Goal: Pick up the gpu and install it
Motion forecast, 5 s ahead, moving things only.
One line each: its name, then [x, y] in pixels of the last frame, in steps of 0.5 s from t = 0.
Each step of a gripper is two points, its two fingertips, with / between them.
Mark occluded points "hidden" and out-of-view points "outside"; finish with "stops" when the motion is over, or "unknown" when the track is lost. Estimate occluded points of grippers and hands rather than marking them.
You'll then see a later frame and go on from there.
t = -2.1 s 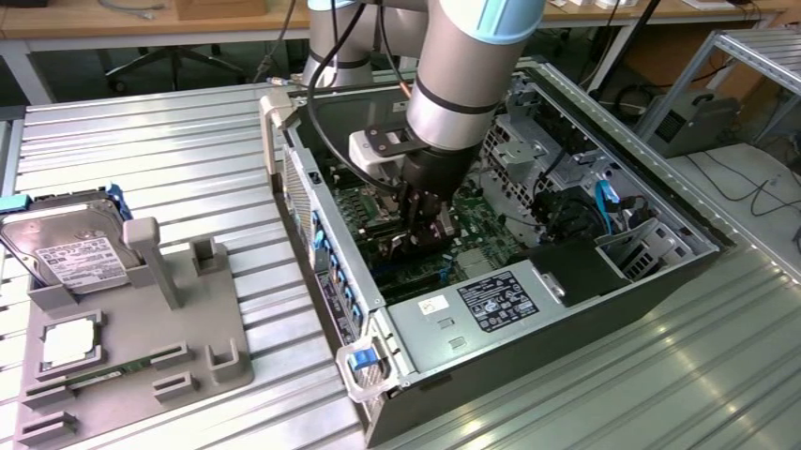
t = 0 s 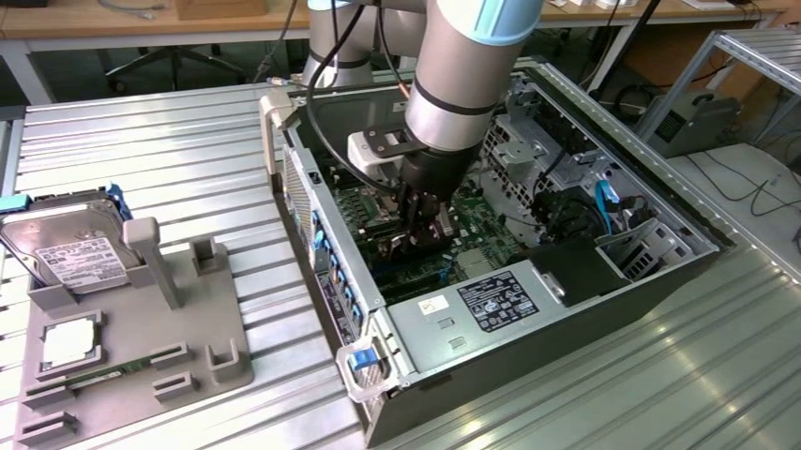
black robot gripper: [408, 247]/[405, 243] [408, 248]/[405, 243] [408, 248]/[405, 243] [408, 248]/[405, 243] [408, 249]/[405, 244] [409, 251]/[404, 241] [412, 256]/[401, 235] [417, 264]/[397, 225] [417, 258]/[397, 218] [421, 243]/[399, 202] [424, 231]/[400, 189]

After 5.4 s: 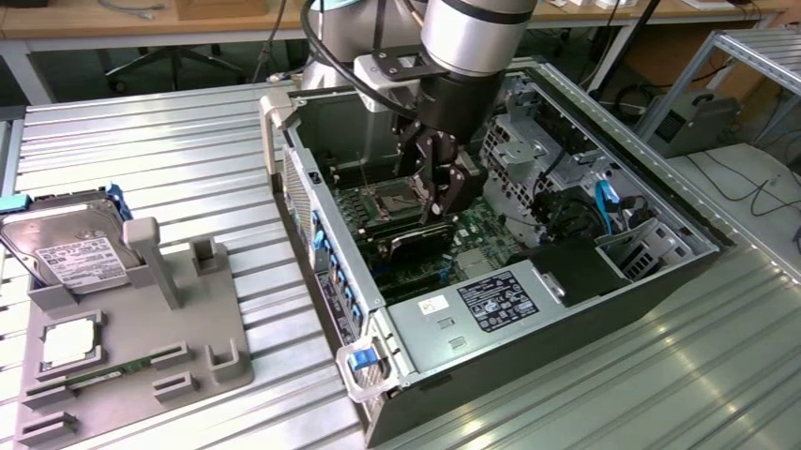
black robot gripper: [425, 222]/[402, 180] [425, 222]/[402, 180] [425, 222]/[402, 180] [424, 220]/[403, 184] [419, 212]/[408, 192] [414, 205]/[412, 201] [414, 206]/[411, 203] [414, 208]/[411, 204] [413, 209]/[411, 205] [412, 211]/[410, 207] [411, 216]/[408, 212]

